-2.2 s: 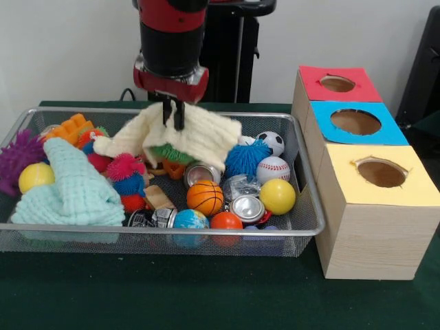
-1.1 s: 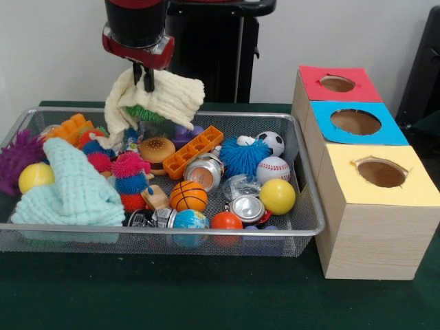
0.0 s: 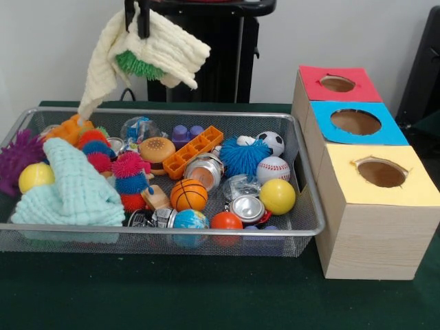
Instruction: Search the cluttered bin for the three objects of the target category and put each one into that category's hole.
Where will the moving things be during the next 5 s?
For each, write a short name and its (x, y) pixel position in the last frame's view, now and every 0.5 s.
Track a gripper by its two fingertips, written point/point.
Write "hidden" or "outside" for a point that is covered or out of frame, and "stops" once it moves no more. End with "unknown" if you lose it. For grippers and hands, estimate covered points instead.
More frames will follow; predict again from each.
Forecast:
cream cloth: (141, 55) (134, 77) (127, 103) (120, 133) (112, 160) (98, 184) (88, 190) (87, 190) (97, 191) (104, 192) (104, 192)
green spiky ball: (140, 60) (132, 84) (126, 111) (118, 143) (103, 172) hidden hidden hidden hidden hidden hidden
gripper: (131, 35)/(131, 35) (126, 39)/(126, 39) (117, 82)/(117, 82) (115, 113)/(115, 113) (97, 147)/(97, 147) (63, 175)/(63, 175) (39, 194)/(39, 194) (41, 202)/(12, 191) (19, 183)/outside (10, 138)/outside (73, 119)/(41, 111)

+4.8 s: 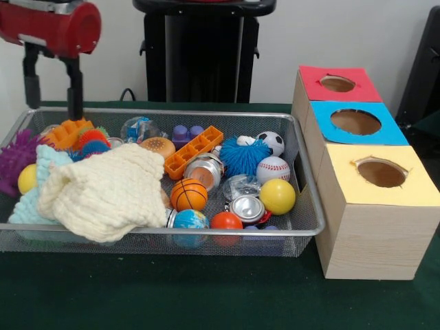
gripper: (59, 118)/(28, 109) (134, 134)/(102, 127) (190, 146)/(159, 140) (214, 149)/(186, 144) (218, 161)/(193, 154) (241, 165)/(218, 158) (260, 171)/(237, 164) (247, 194)/(226, 186) (246, 192)/(225, 184) (241, 181)/(221, 172) (235, 190)/(215, 181)

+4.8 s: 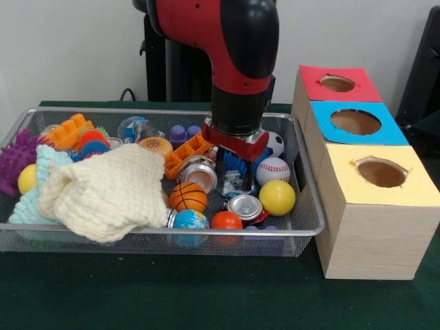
small orange basketball: (188, 199) (188, 200) (189, 200) (189, 200) (184, 199) (176, 199) (179, 200) stops
crushed silver can: (198, 175) (193, 177) (194, 177) (194, 177) (177, 173) (185, 175) stops
gripper: (237, 186)/(217, 177) (232, 193)/(212, 184) (225, 189)/(225, 189) (225, 190)/(225, 190) (206, 190)/(204, 189) (208, 197)/(187, 188) (211, 198)/(190, 189) (214, 189)/(193, 181) (217, 172)/(196, 163) (229, 164)/(209, 156) (243, 166)/(223, 159)

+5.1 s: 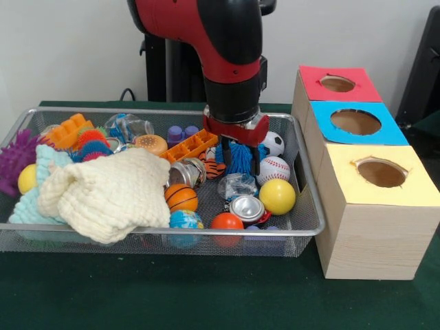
crushed clear plastic bottle: (238, 187) (238, 187) (234, 189) (230, 191) (224, 193) (216, 193) (210, 193) stops
gripper: (248, 174)/(228, 167) (249, 178)/(230, 171) (248, 183)/(228, 176) (243, 190)/(223, 183) (238, 191)/(218, 184) (227, 191)/(220, 189) (220, 194)/(220, 194) (219, 193)/(219, 193) (224, 191)/(204, 183) (220, 177)/(201, 169) (217, 177)/(198, 168)

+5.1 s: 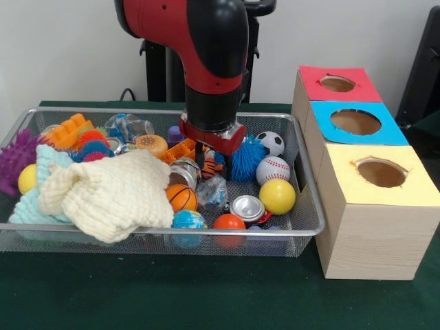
gripper: (217, 177)/(198, 168) (219, 175)/(200, 166) (228, 161)/(207, 153) (221, 175)/(200, 167) (217, 185)/(195, 177) (220, 186)/(198, 179) (222, 192)/(200, 185) (226, 198)/(204, 191) (219, 200)/(206, 196) (221, 205)/(211, 202) (221, 200)/(212, 197)

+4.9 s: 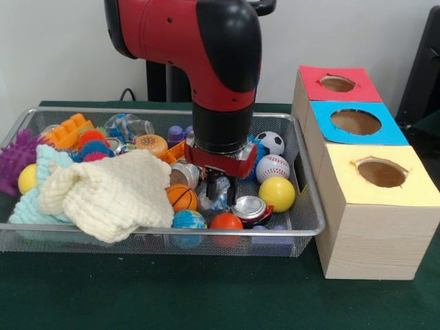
crushed clear plastic bottle: (216, 193) (228, 167) (258, 133) (303, 105) (345, 95) (357, 91) hidden hidden hidden hidden hidden
gripper: (220, 204)/(211, 201) (232, 177)/(222, 174) (264, 133)/(253, 131) (311, 106)/(300, 105) (353, 97)/(342, 96) (364, 93)/(353, 92) (367, 97)/(341, 92) (364, 97)/(337, 92) (321, 114)/(295, 108) (245, 124)/(222, 116) (188, 123)/(167, 113)

